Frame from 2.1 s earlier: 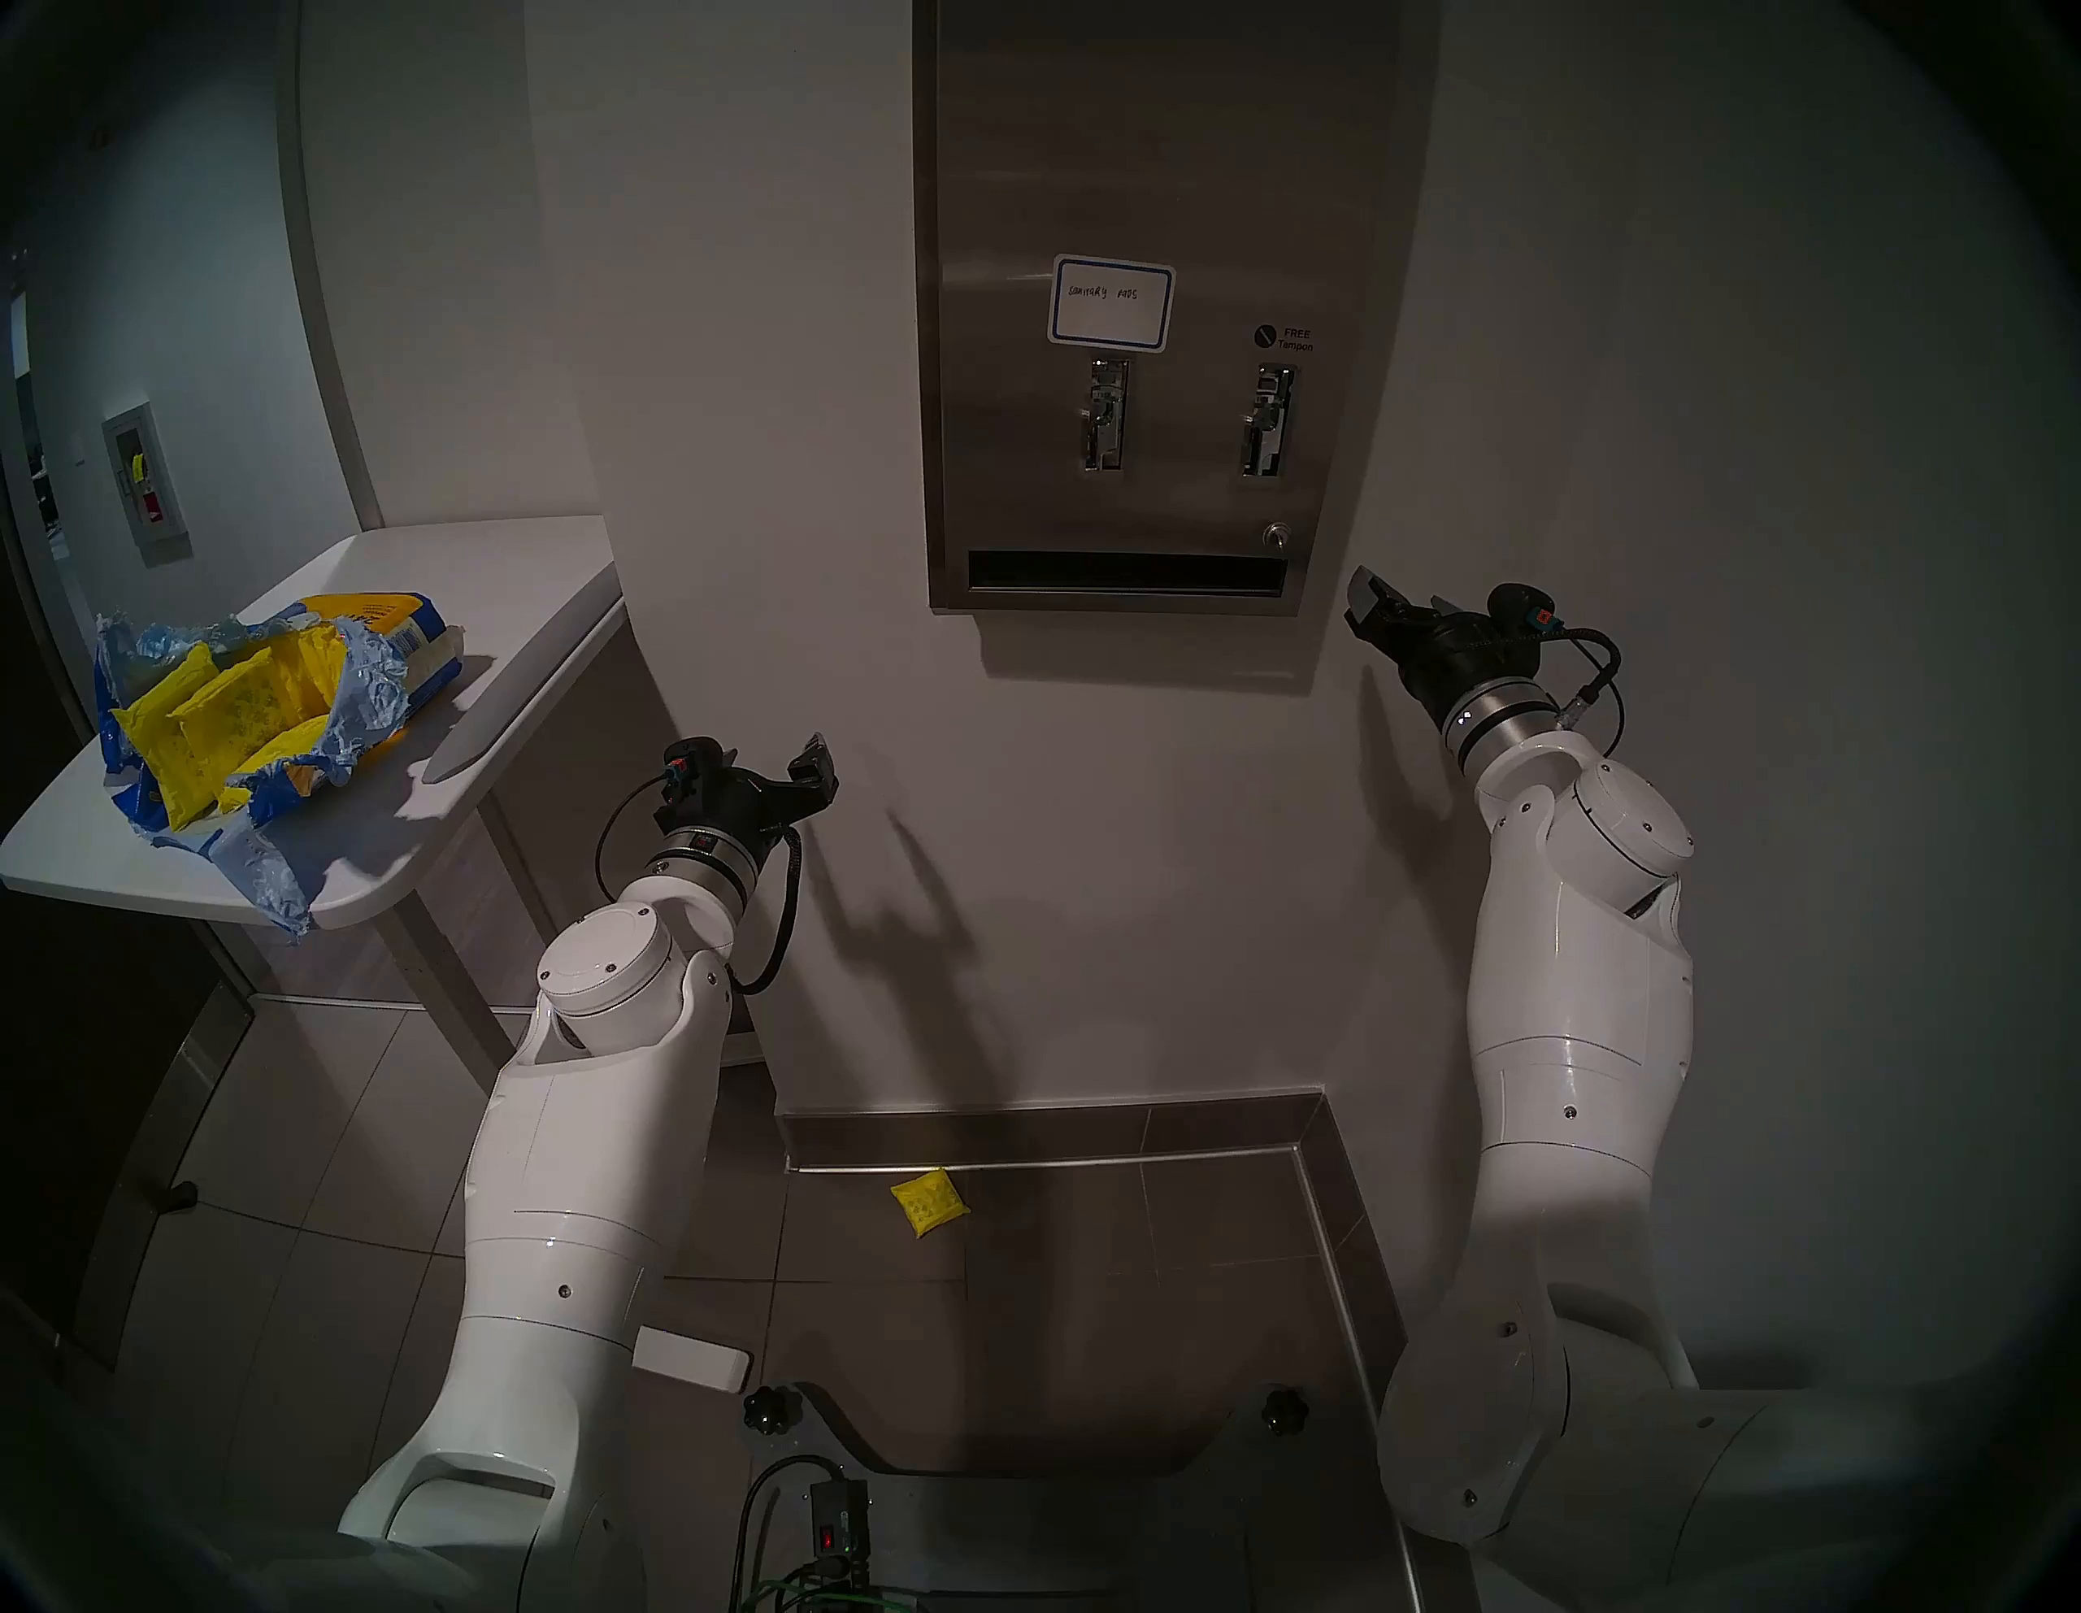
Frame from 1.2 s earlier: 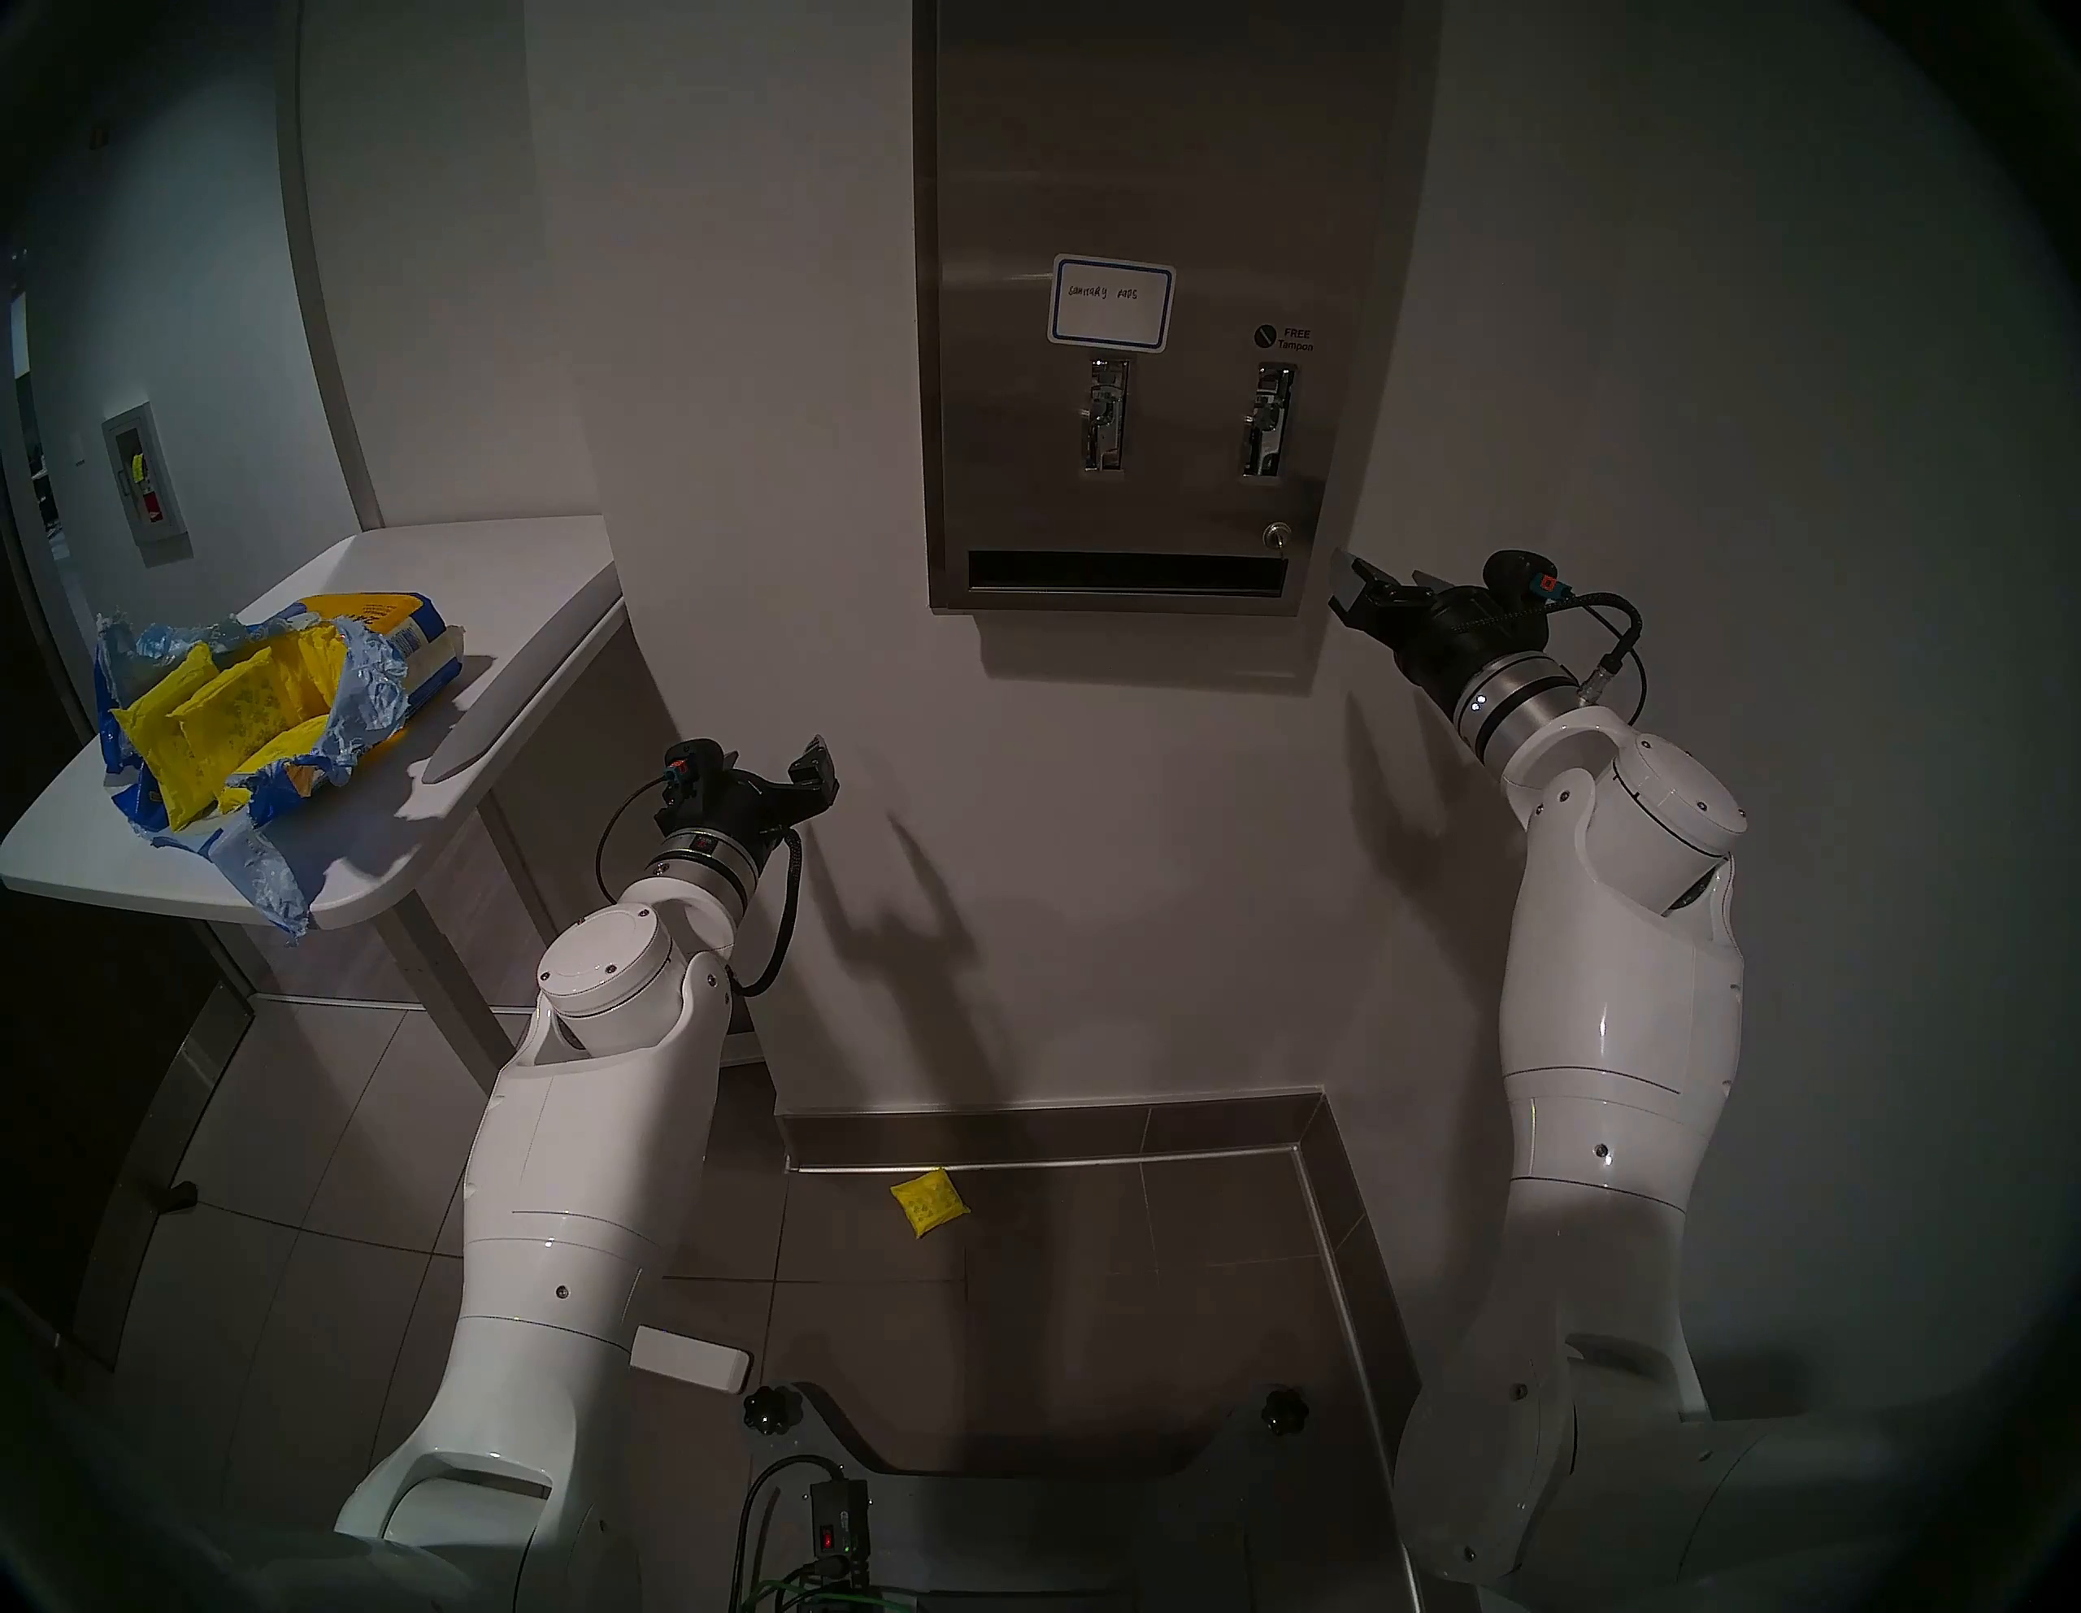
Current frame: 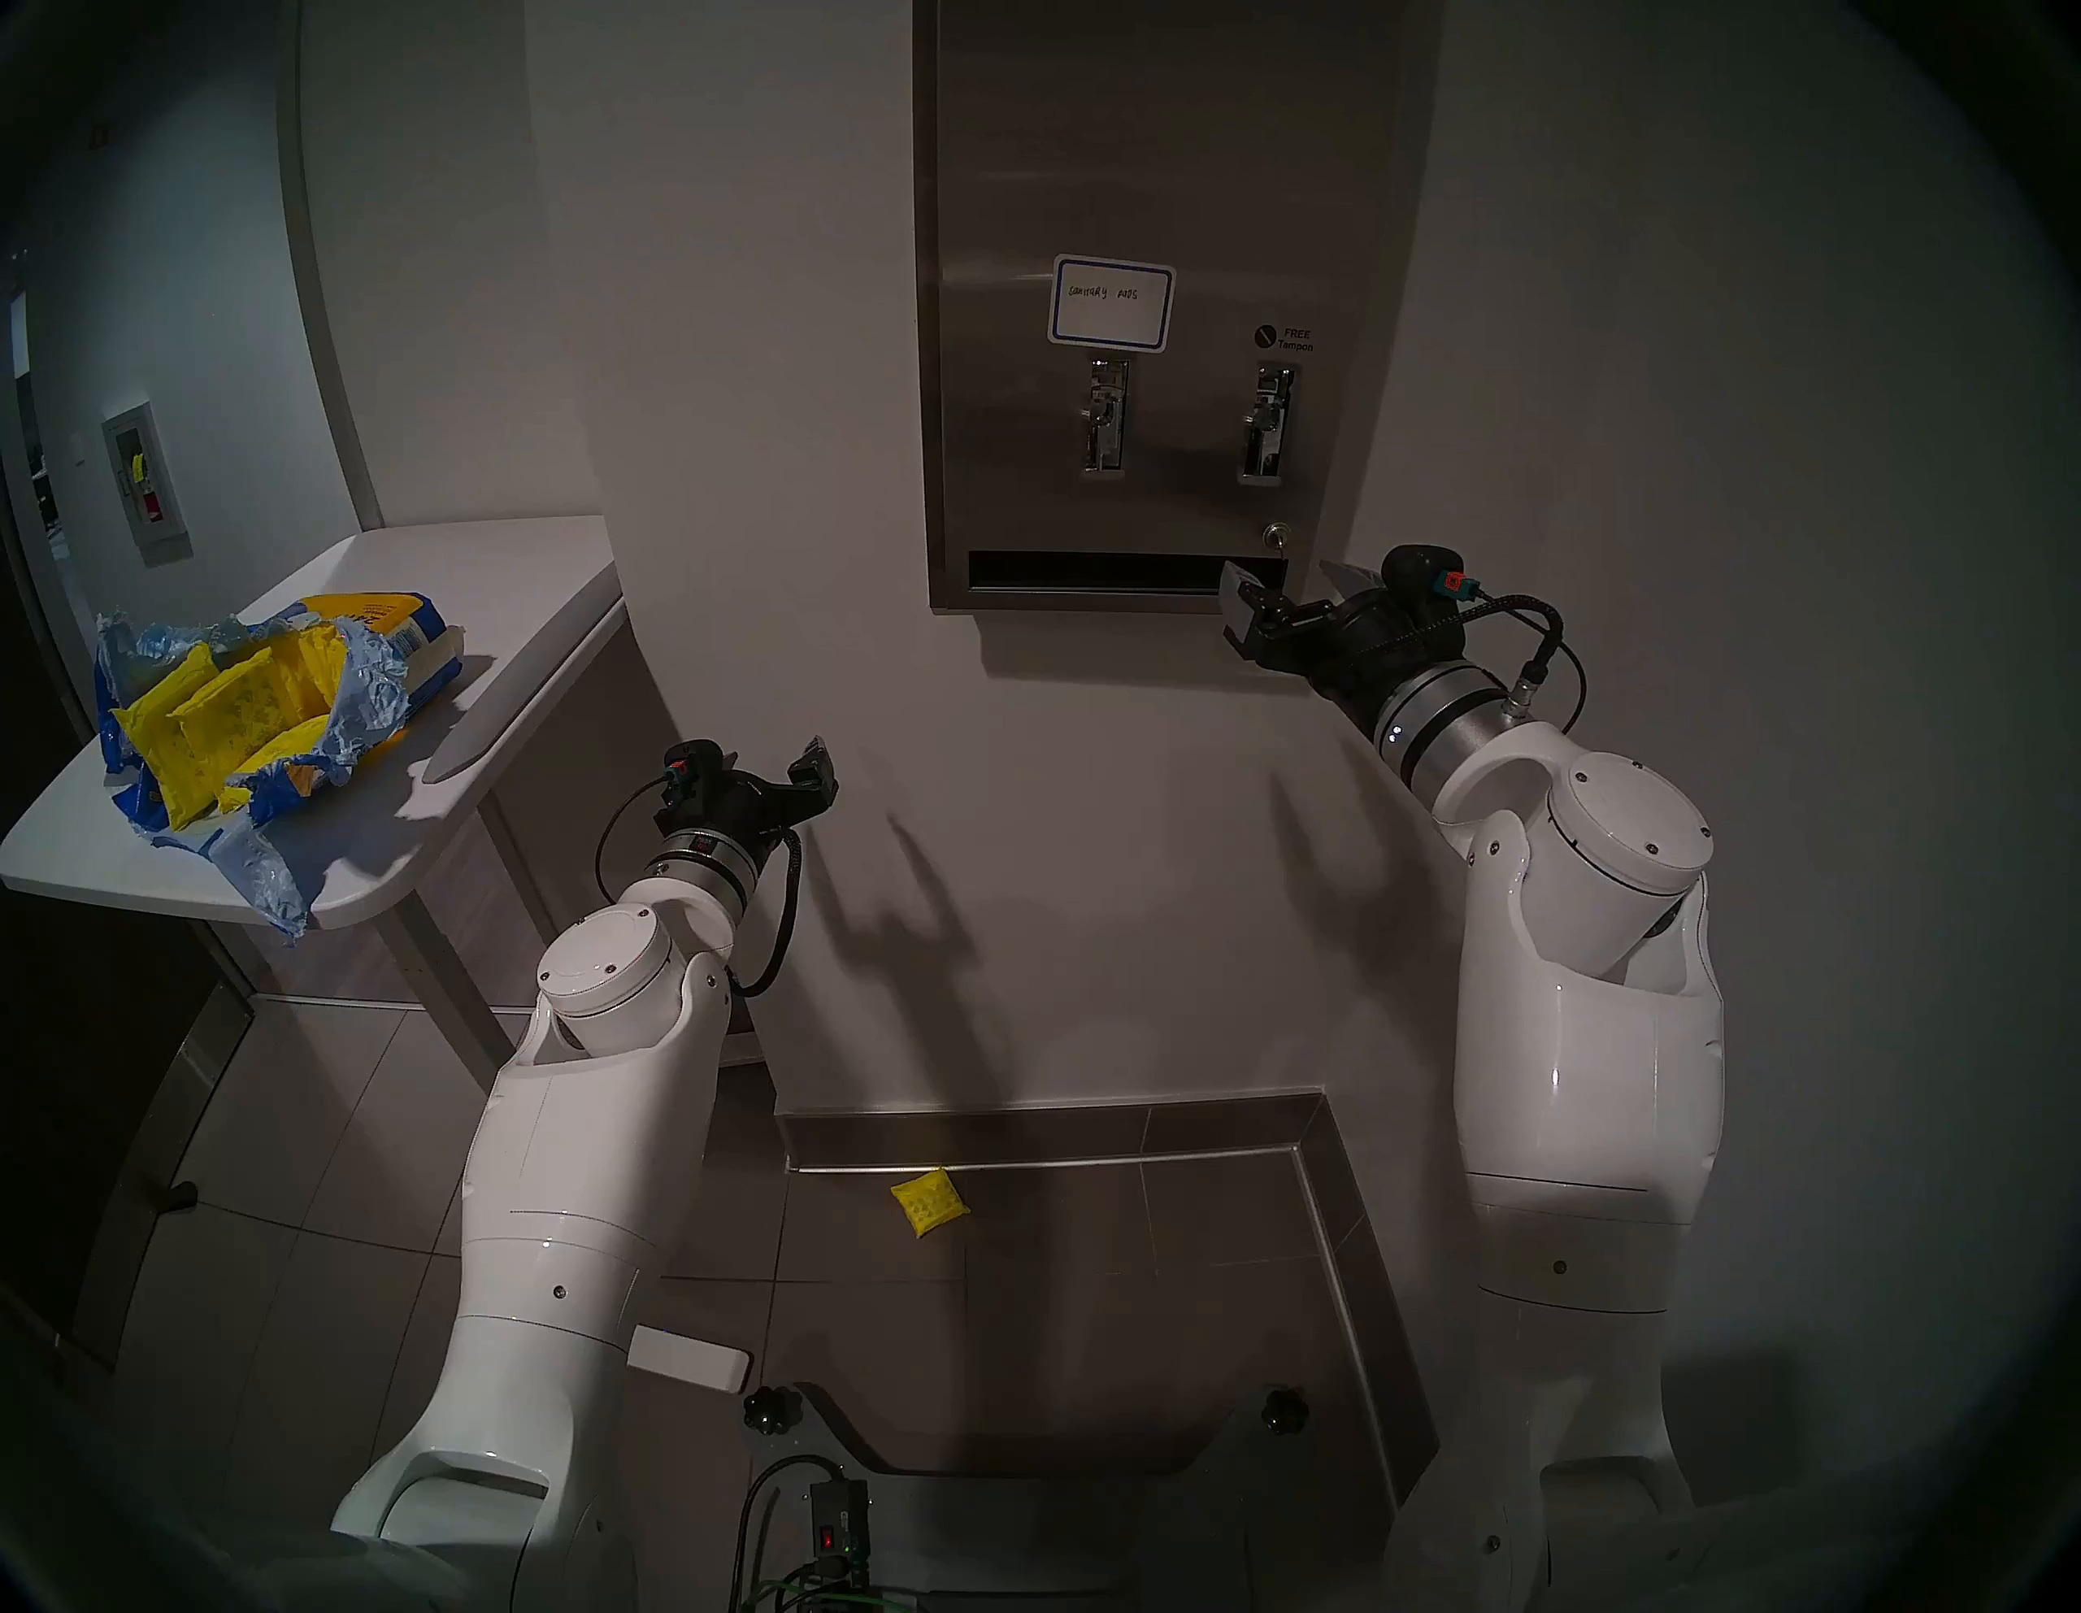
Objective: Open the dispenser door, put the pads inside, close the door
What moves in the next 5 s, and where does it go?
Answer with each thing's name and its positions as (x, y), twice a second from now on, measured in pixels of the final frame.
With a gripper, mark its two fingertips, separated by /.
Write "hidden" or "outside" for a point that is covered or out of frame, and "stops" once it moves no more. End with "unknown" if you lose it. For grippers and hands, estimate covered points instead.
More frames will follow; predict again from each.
robot's right gripper: (1352, 588)/(1261, 591) (1357, 584)/(1263, 589) (1355, 586)/(1260, 591) (1348, 575)/(1255, 581) (1349, 573)/(1258, 579) (1317, 579)/(1272, 583) (1309, 575)/(1280, 577) (1306, 571)/(1293, 573) (1303, 571)/(1300, 571) (1306, 577)/(1303, 577) (1306, 593)/(1303, 593)

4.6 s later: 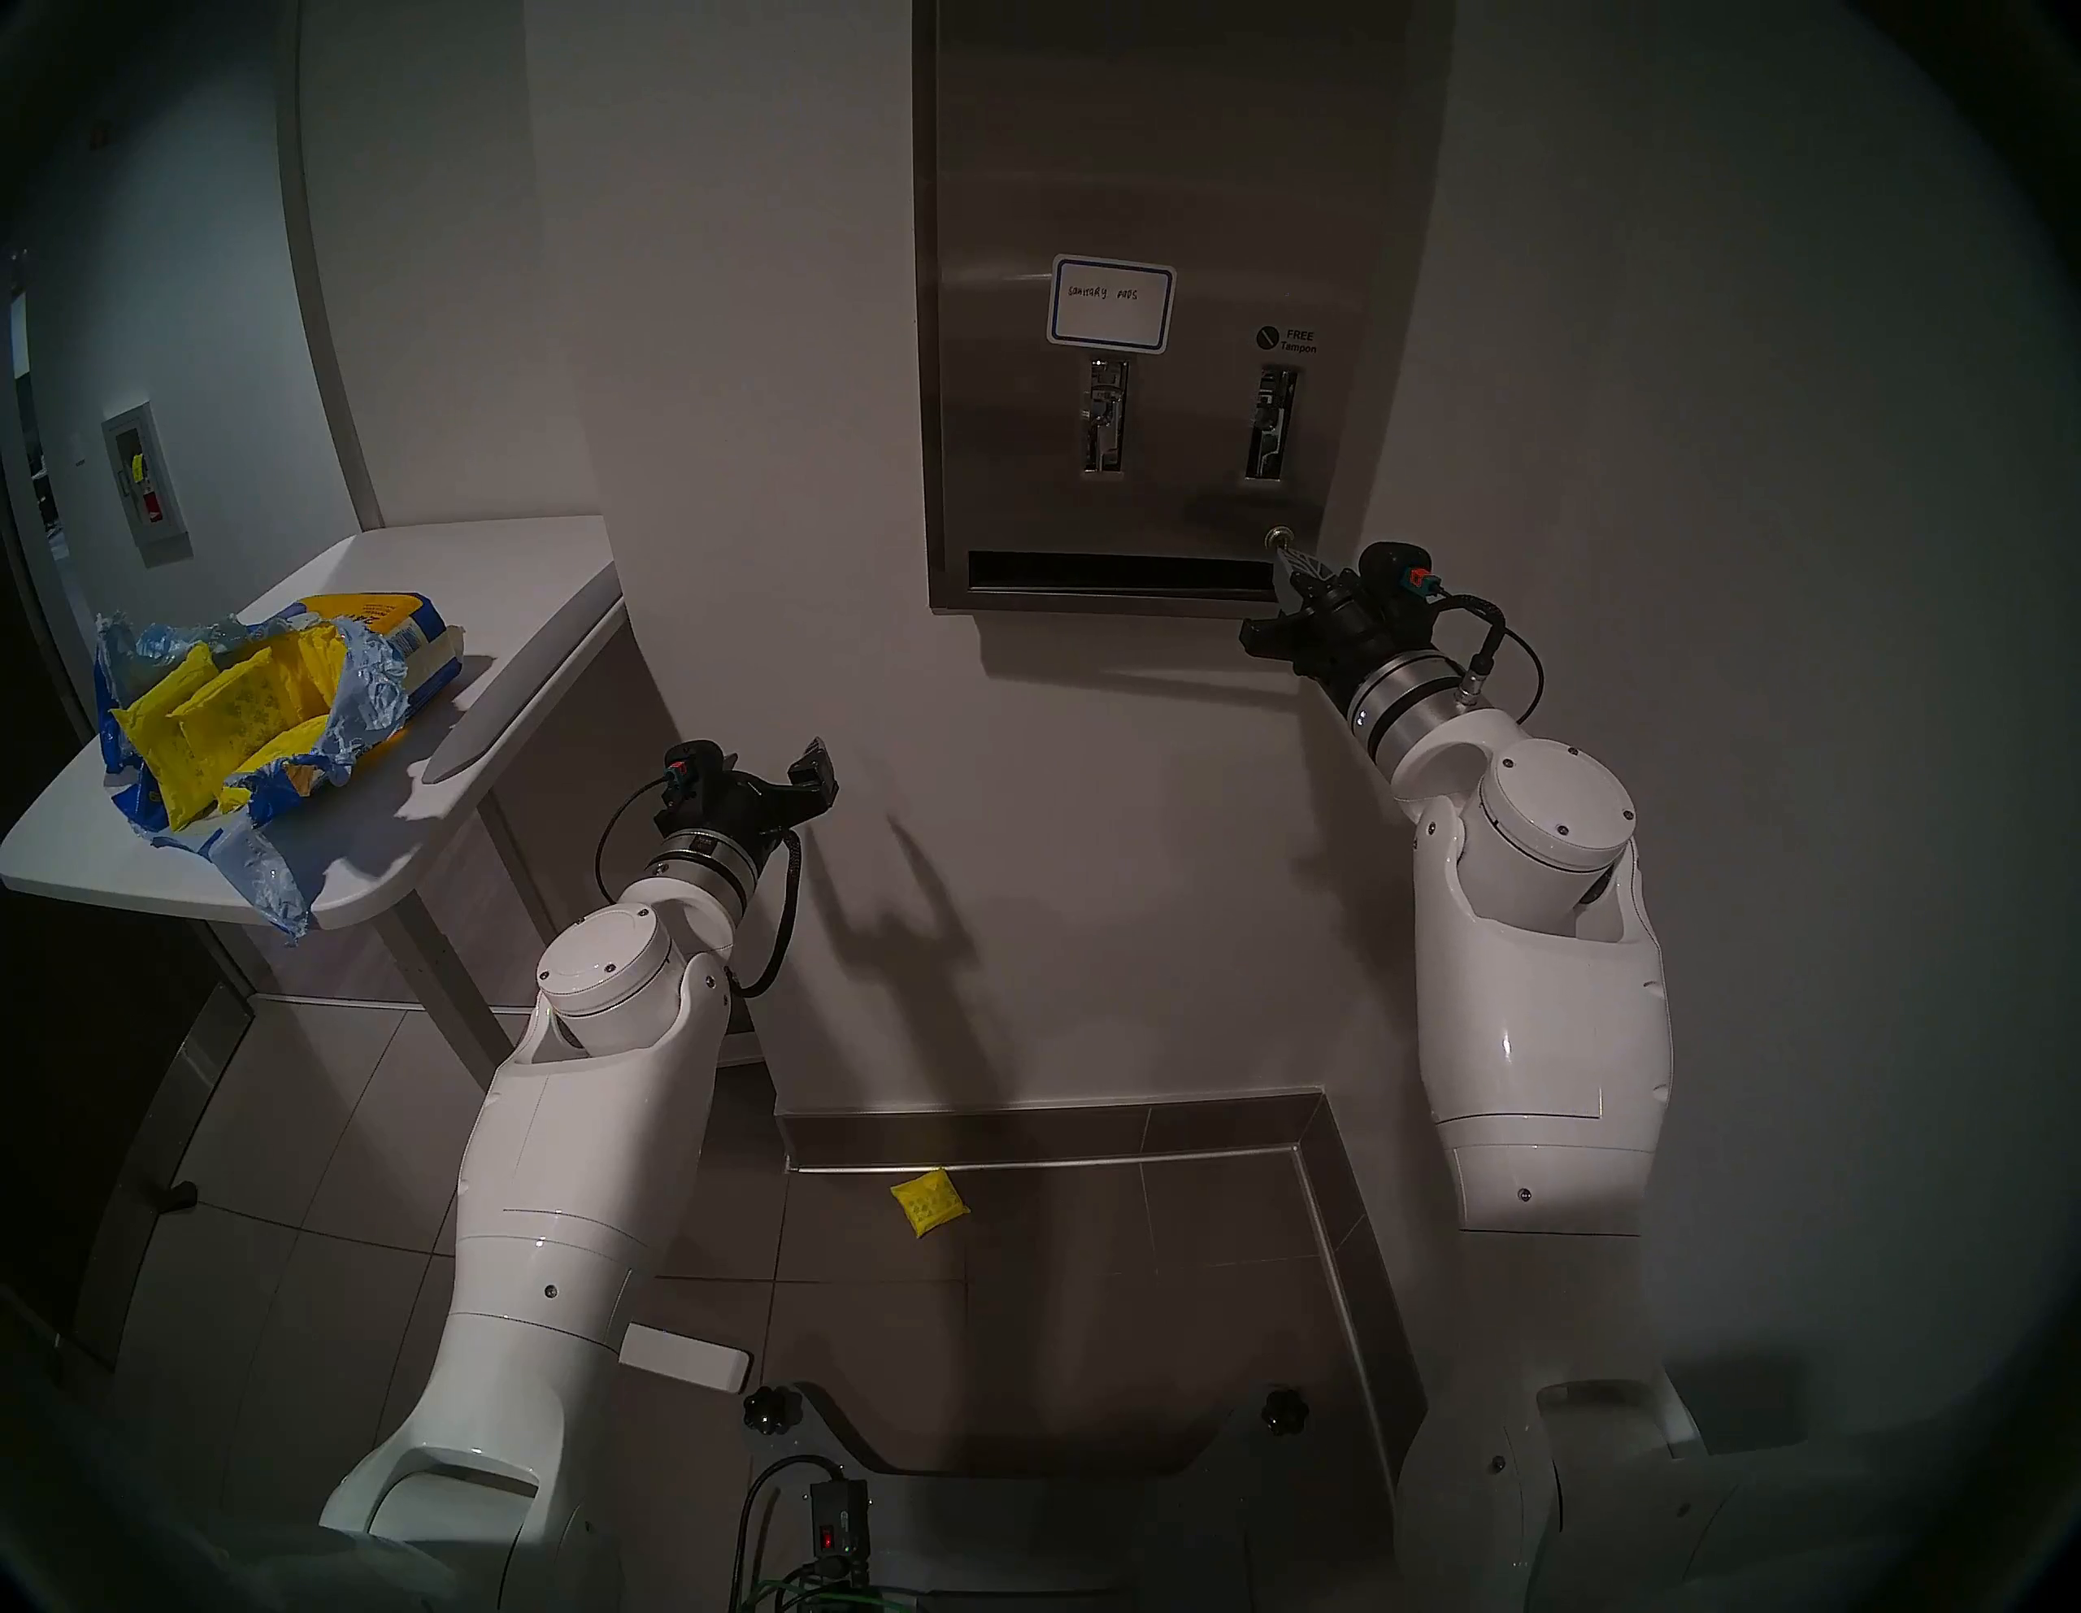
stainless steel dispenser door: (1161, 289) (1162, 291) (1163, 292) (1164, 293) (1164, 293) (1164, 293) (1165, 295) (1166, 298) (1167, 302) (1115, 323) (943, 352)
robot's right gripper: (1306, 579)/(1304, 579) (1305, 597)/(1303, 597) (1311, 618)/(1250, 623) (1376, 604)/(1293, 609) (1386, 635)/(1383, 635) (1383, 640)/(1381, 640) (1374, 605)/(1371, 605) (1351, 578)/(1349, 578) (1354, 602)/(1352, 603) (1220, 627)/(1218, 627) (1221, 625)/(1220, 625)

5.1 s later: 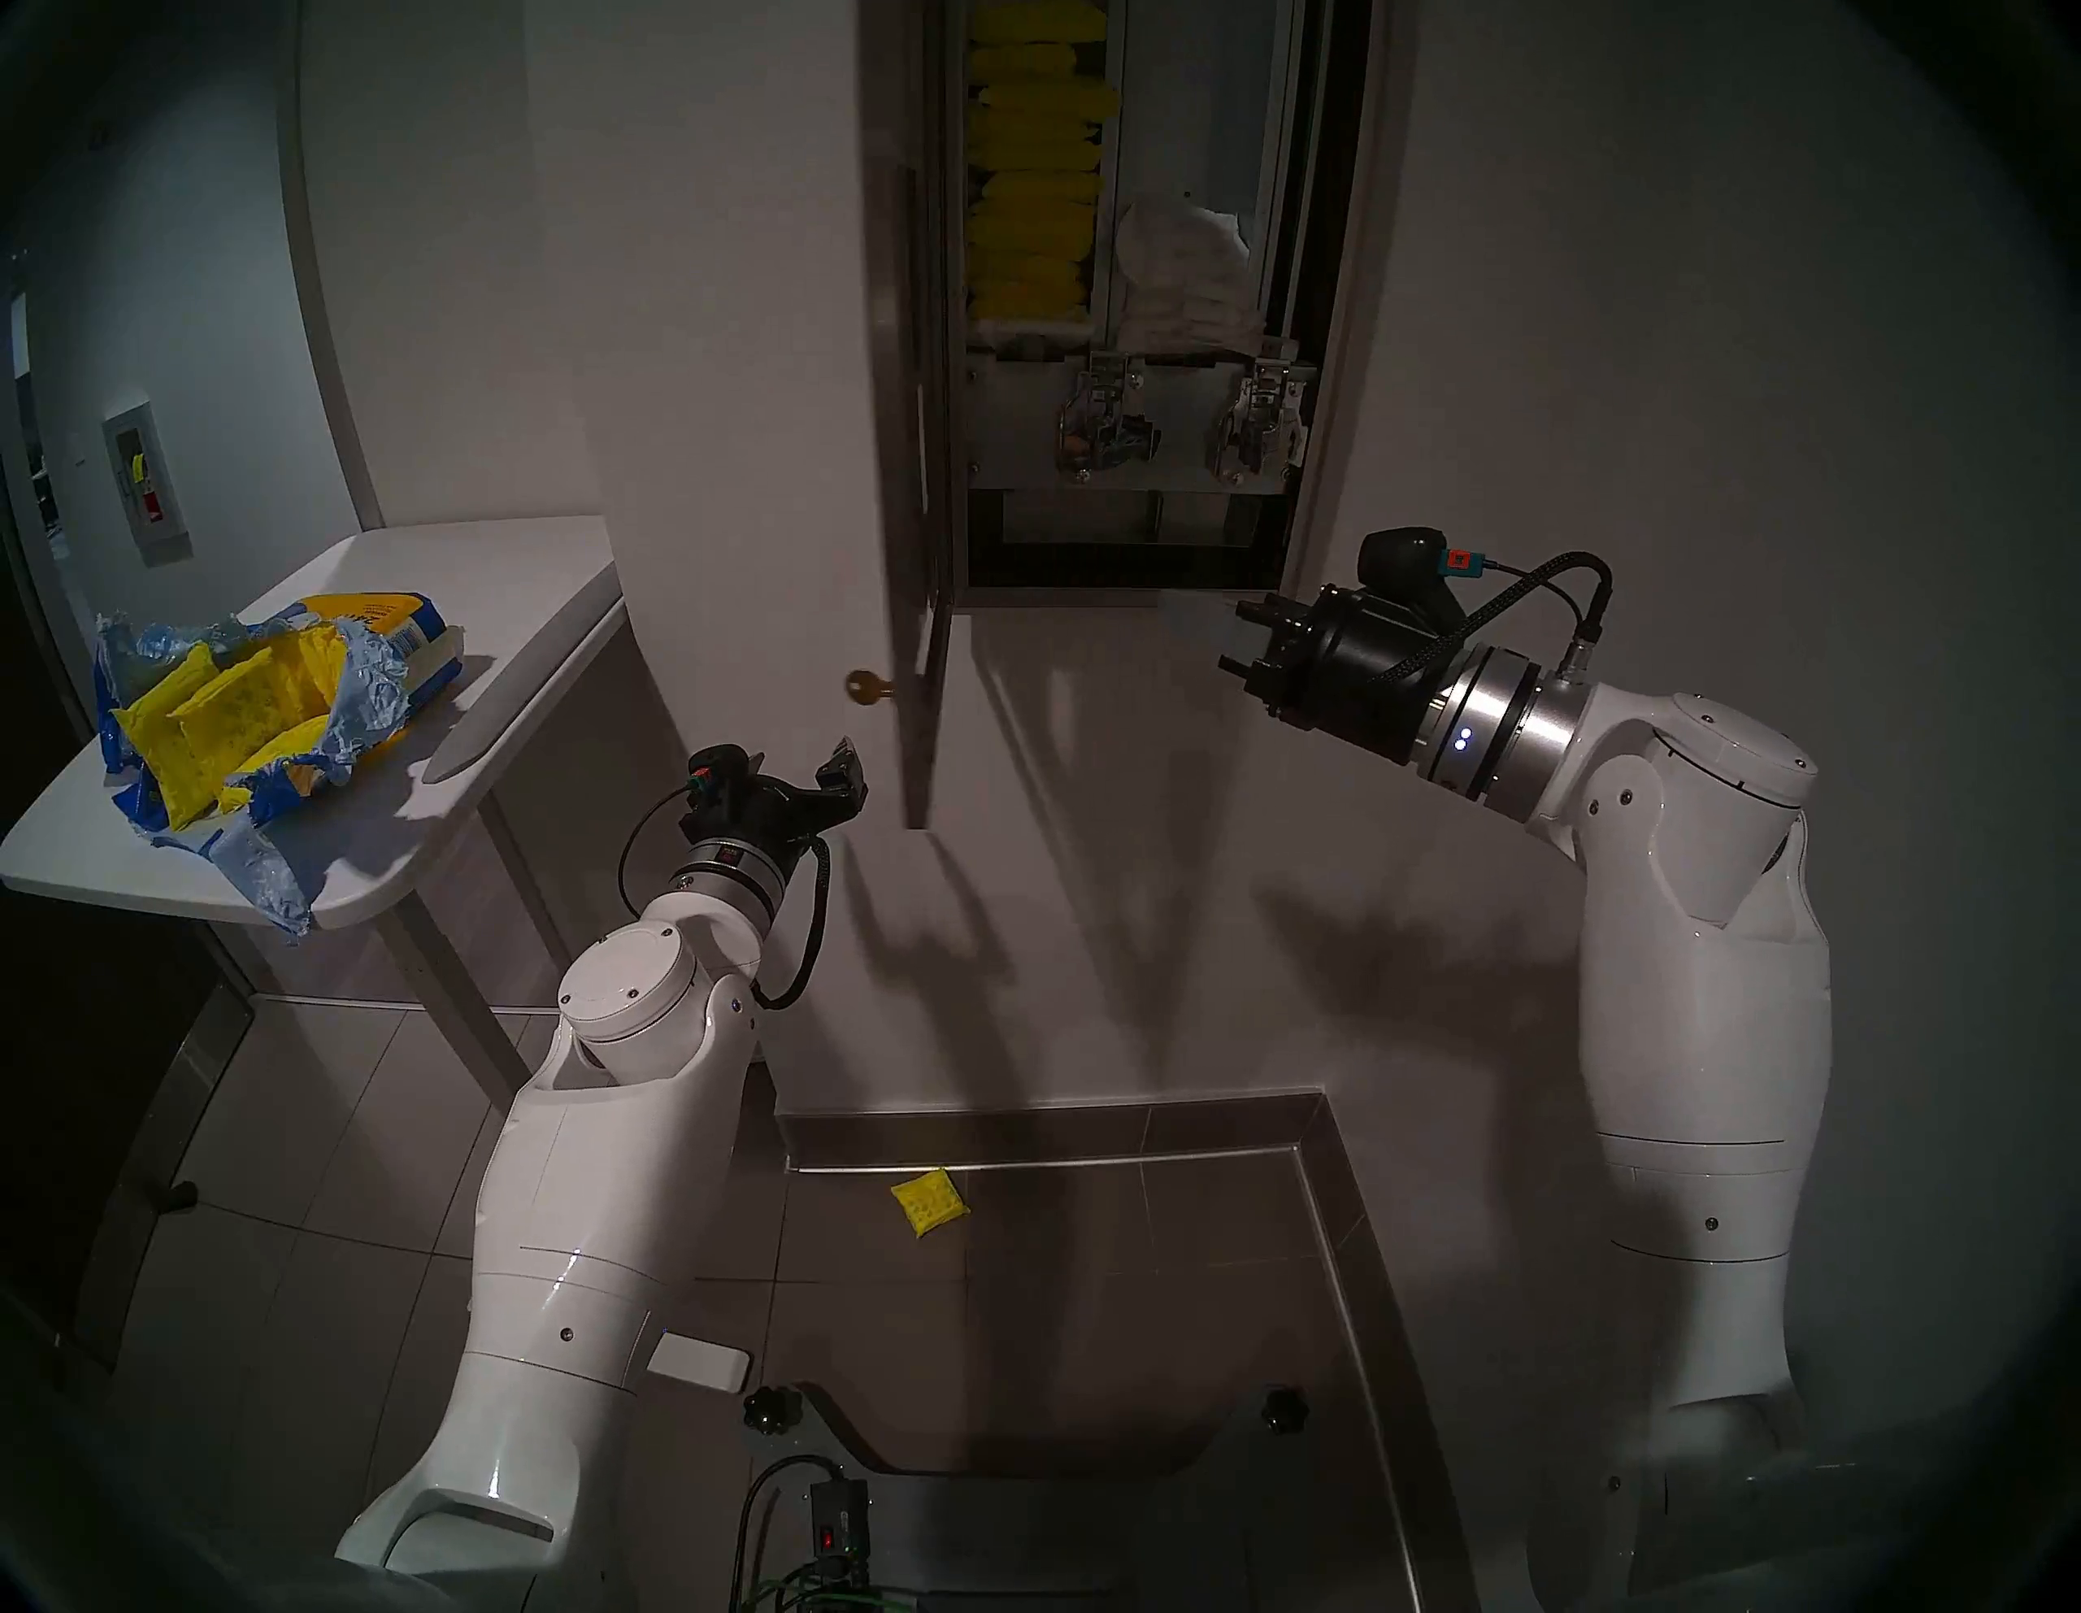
stainless steel dispenser door: (904, 358) (812, 342) (781, 336) (792, 338) (823, 345) (839, 348) (755, 334) (722, 316) (722, 299) stops
robot's left gripper: (750, 779)/(834, 764) (771, 822)/(854, 814) (776, 849)/(858, 843) (747, 860)/(829, 853) (736, 861)/(818, 854) (733, 863)/(815, 856) (698, 854)/(779, 845) (681, 828)/(760, 820) (698, 816)/(774, 811) (713, 806)/(785, 808) (722, 802)/(791, 810)
robot's right gripper: (1225, 615)/(1224, 615) (1205, 523)/(1203, 523) (1179, 368)/(1178, 367) (1134, 332)/(1133, 330) (1030, 306)/(1029, 304) (922, 252)/(921, 251) (853, 254)/(852, 252) (850, 271)/(848, 270) (845, 269)/(844, 268) (894, 227)/(892, 226) (997, 176)/(996, 175)

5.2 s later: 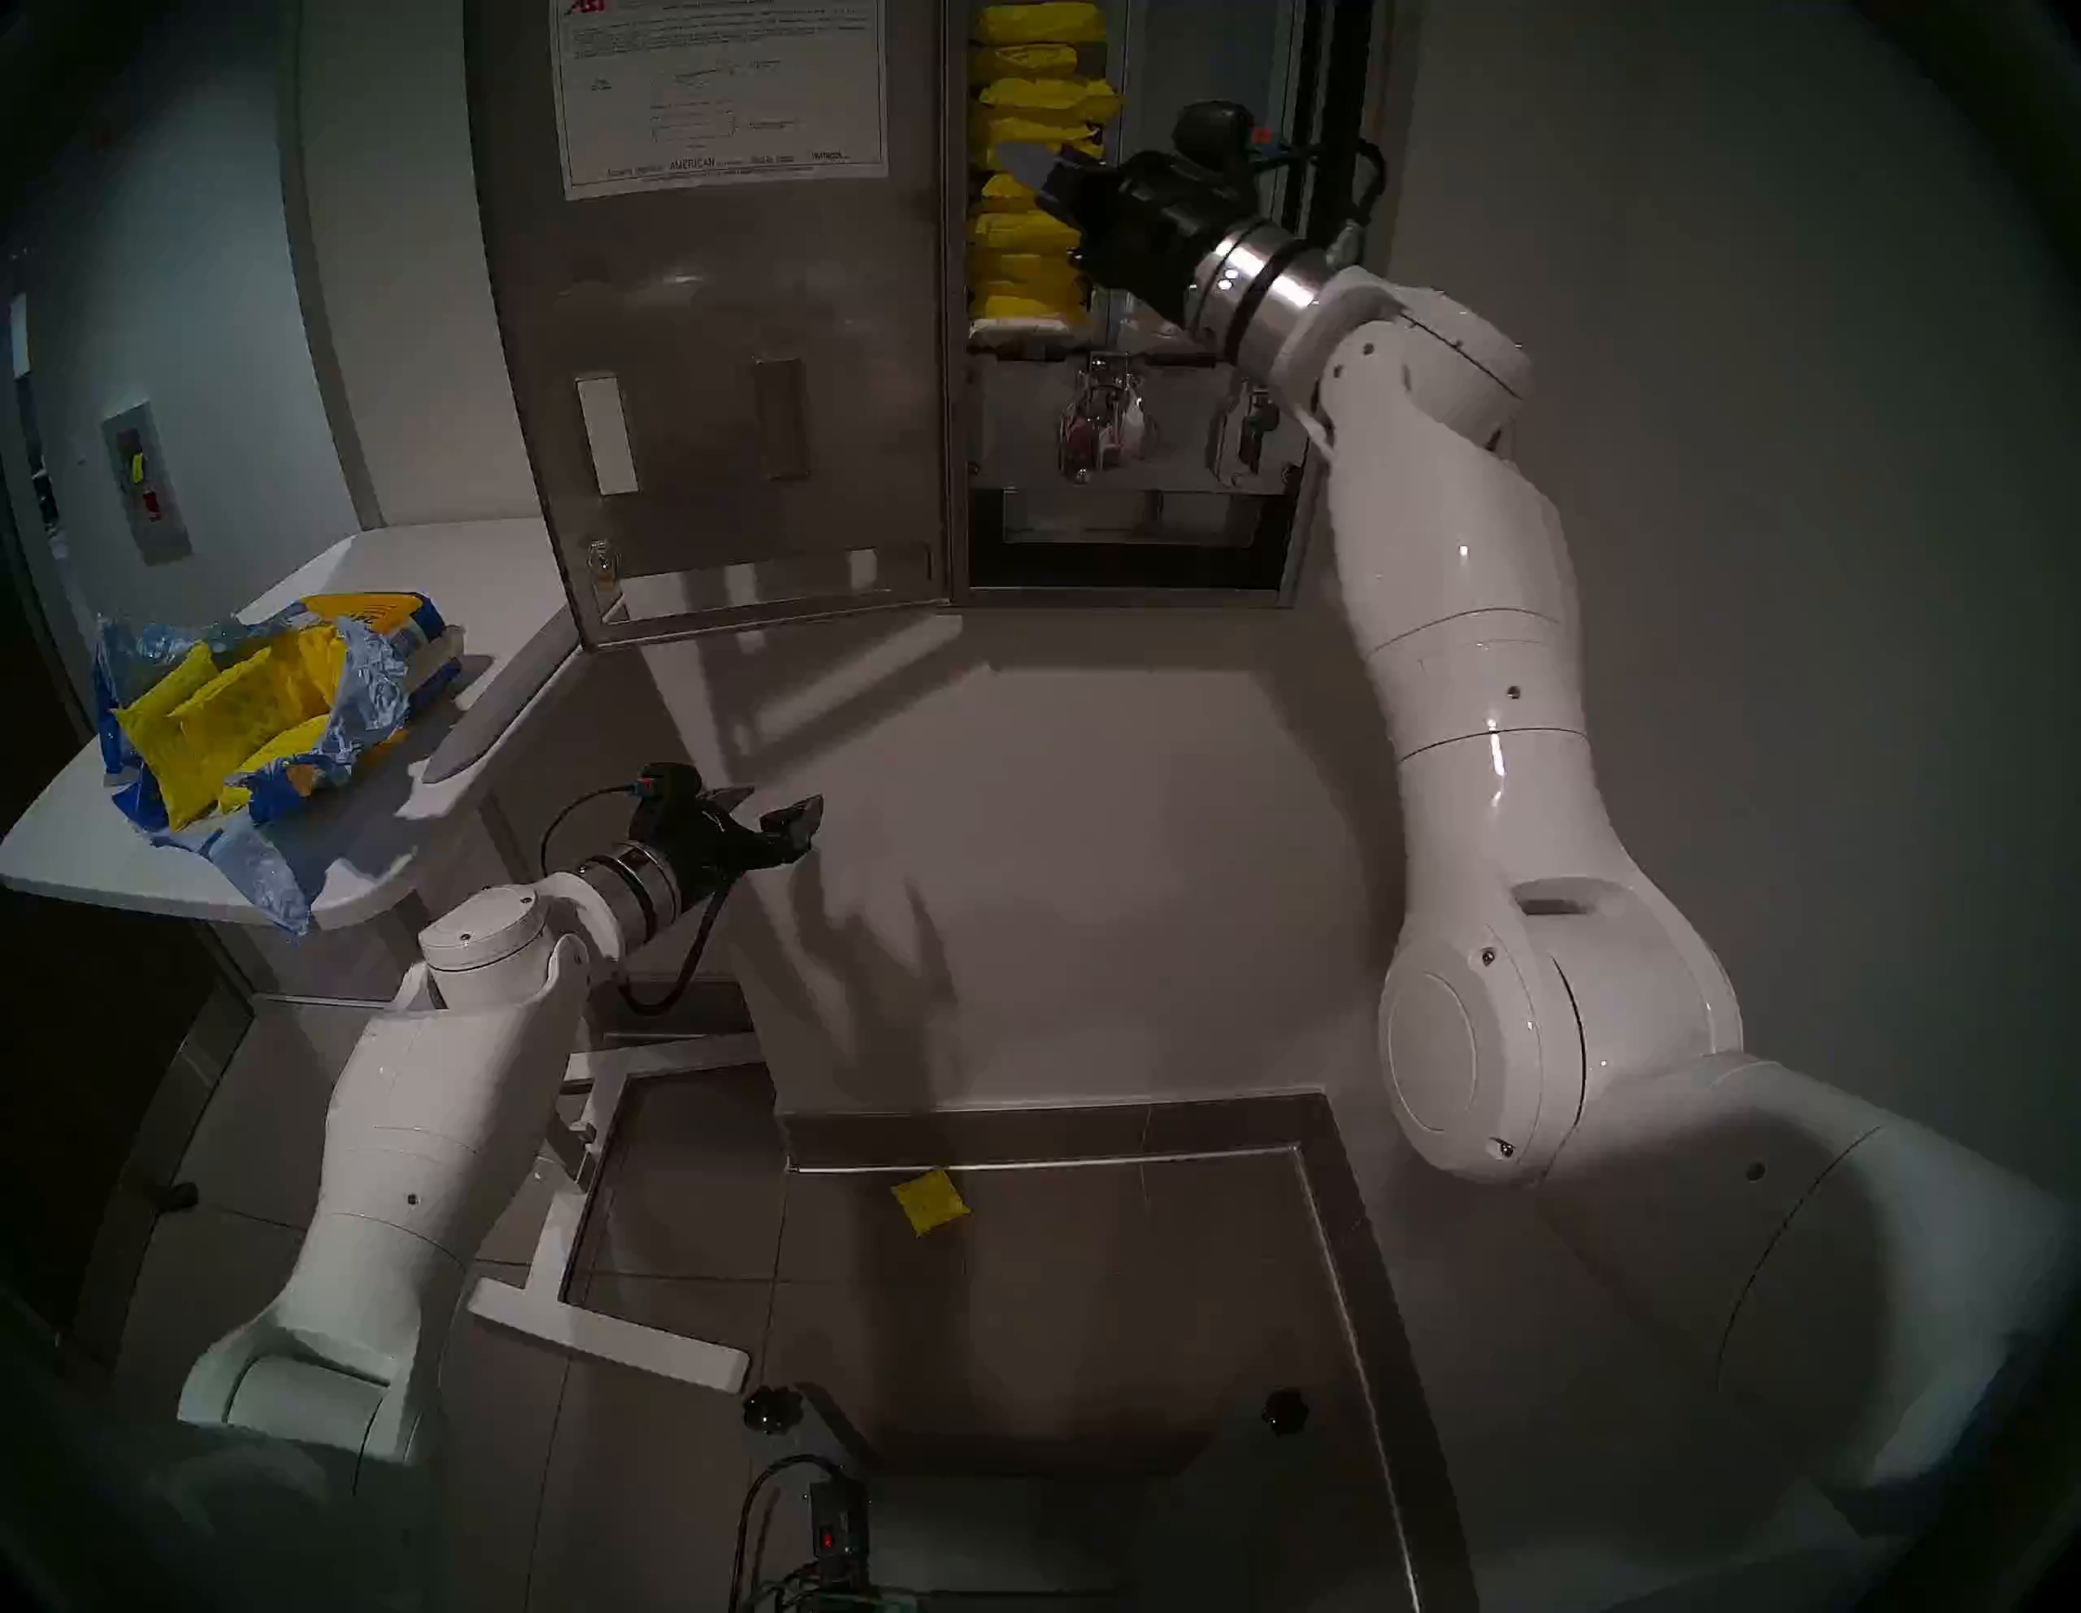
robot's left gripper: (725, 801)/(793, 811) (742, 800)/(804, 819) (975, 744)/(1031, 791) (1011, 573)/(1076, 632) (960, 411)/(1040, 476) (875, 316)/(969, 382) (709, 250)/(823, 297) (558, 255)/(687, 281) (466, 374)/(599, 381) (414, 519)/(544, 514) (327, 568)/(460, 559)
robot's right gripper: (1060, 161)/(1059, 160) (1257, 191)/(1256, 189) (1327, 303)/(1326, 302) (1374, 372)/(1373, 370) (1382, 430)/(1381, 429) (1393, 496)/(1392, 495) (1419, 567)/(1418, 566) (1413, 603)/(1412, 602) (1394, 650)/(1393, 649) (1415, 690)/(1359, 654) (1414, 690)/(1359, 653)

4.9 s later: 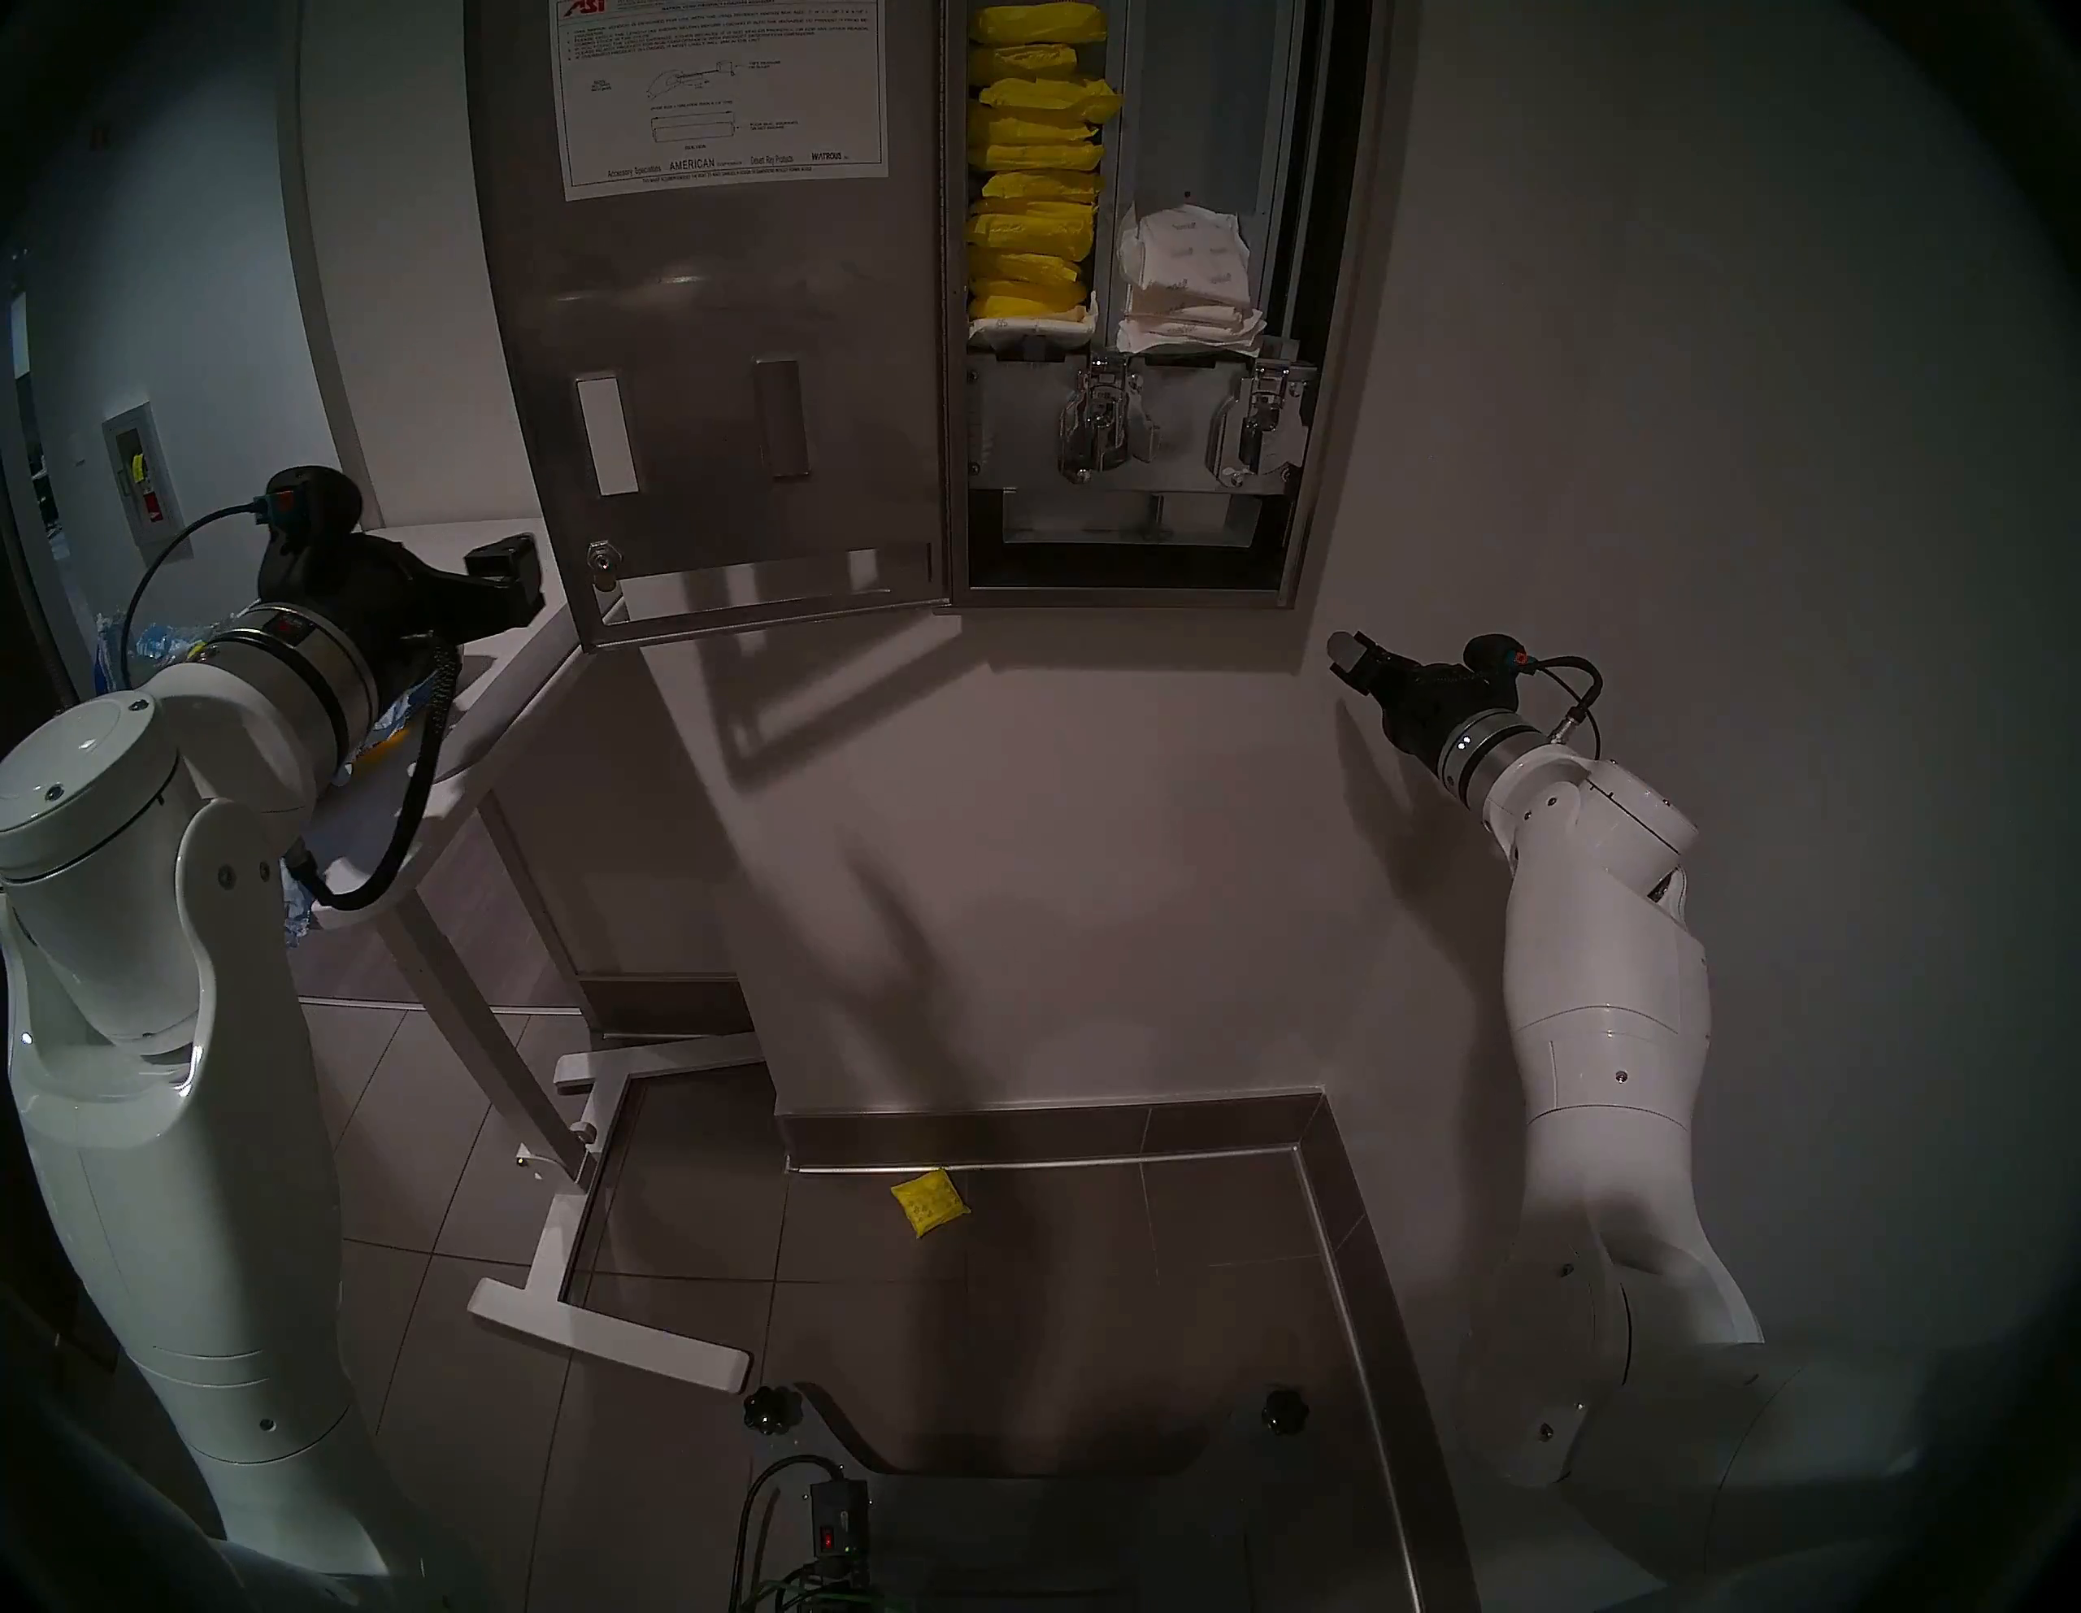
robot's left gripper: (360, 563)/(492, 555) (253, 588)/(381, 577) (146, 647)/(255, 634) (139, 714)/(239, 708) (164, 712)/(266, 713) (161, 705)/(262, 708) (158, 737)/(254, 740) (137, 782)/(231, 781) (147, 780)/(210, 778) (152, 764)/(240, 763) (197, 758)/(225, 758)

